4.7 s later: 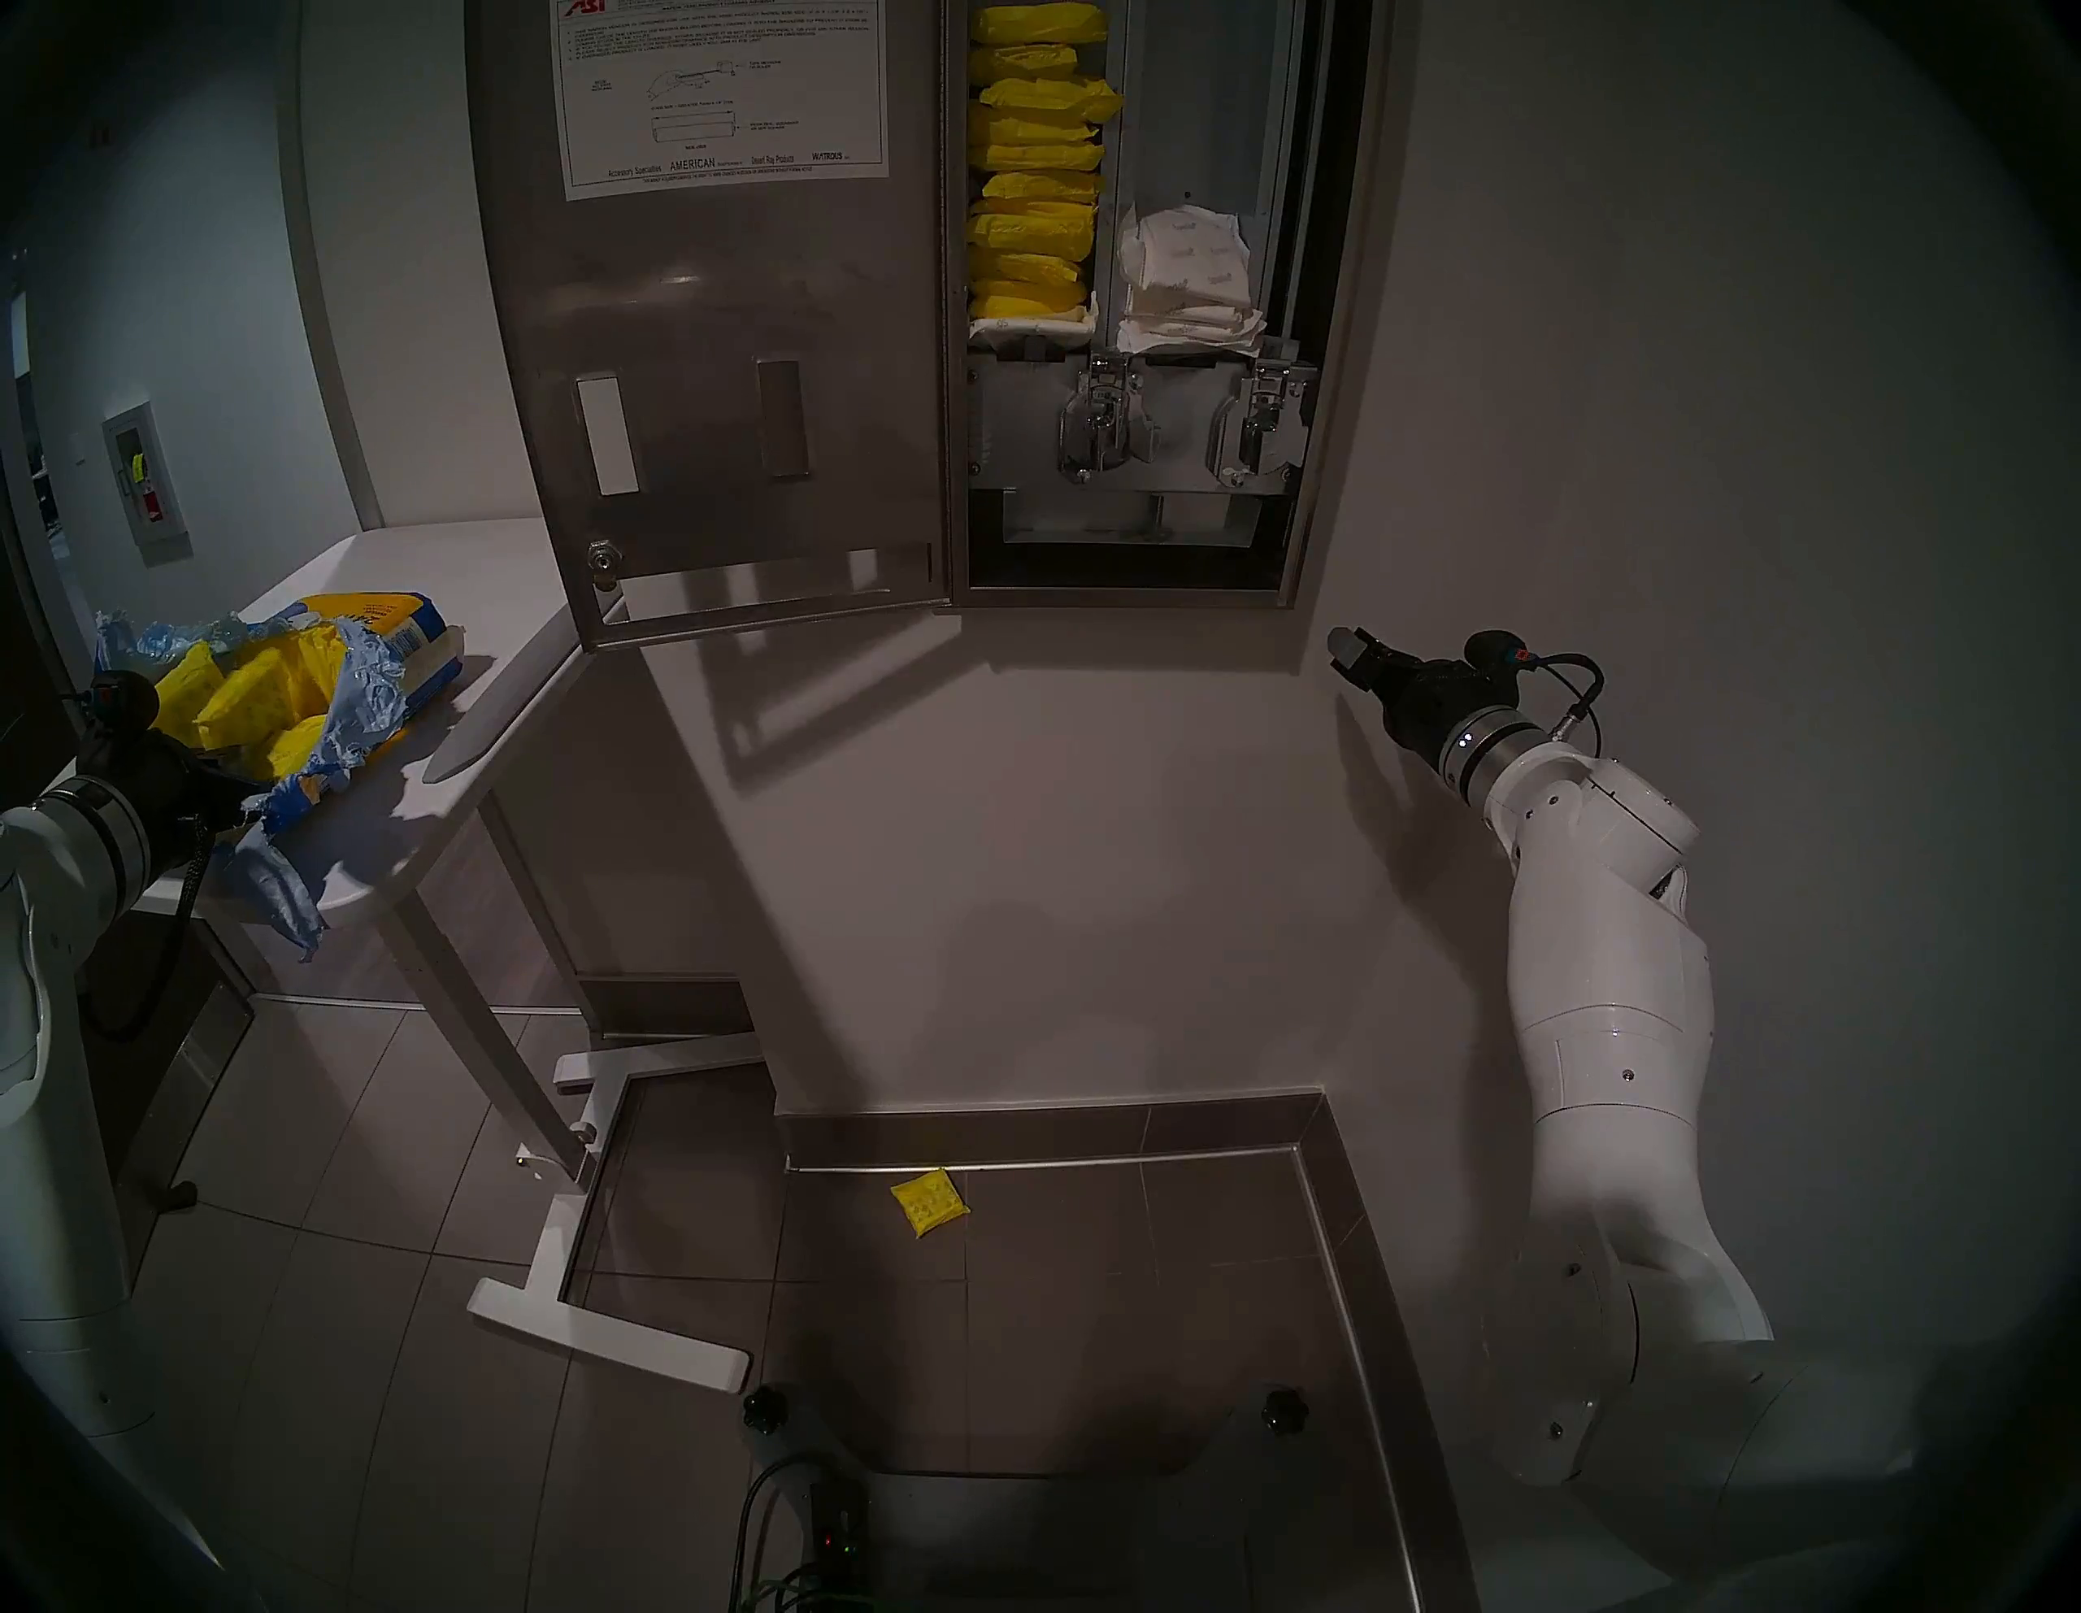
yellow wrapped pad: (185, 712) (202, 701) (218, 689) (258, 592) (337, 503) (472, 427) (608, 351) (723, 311) (797, 315) (829, 280) (962, 215)
robot's left gripper: (159, 762)/(244, 762) (216, 752)/(220, 752) (246, 706)/(250, 706) (239, 636)/(243, 636) (270, 524)/(274, 524) (383, 427)/(388, 428) (540, 367)/(545, 369) (667, 353)/(672, 355) (755, 368)/(759, 369) (791, 332)/(795, 332) (907, 274)/(912, 276)

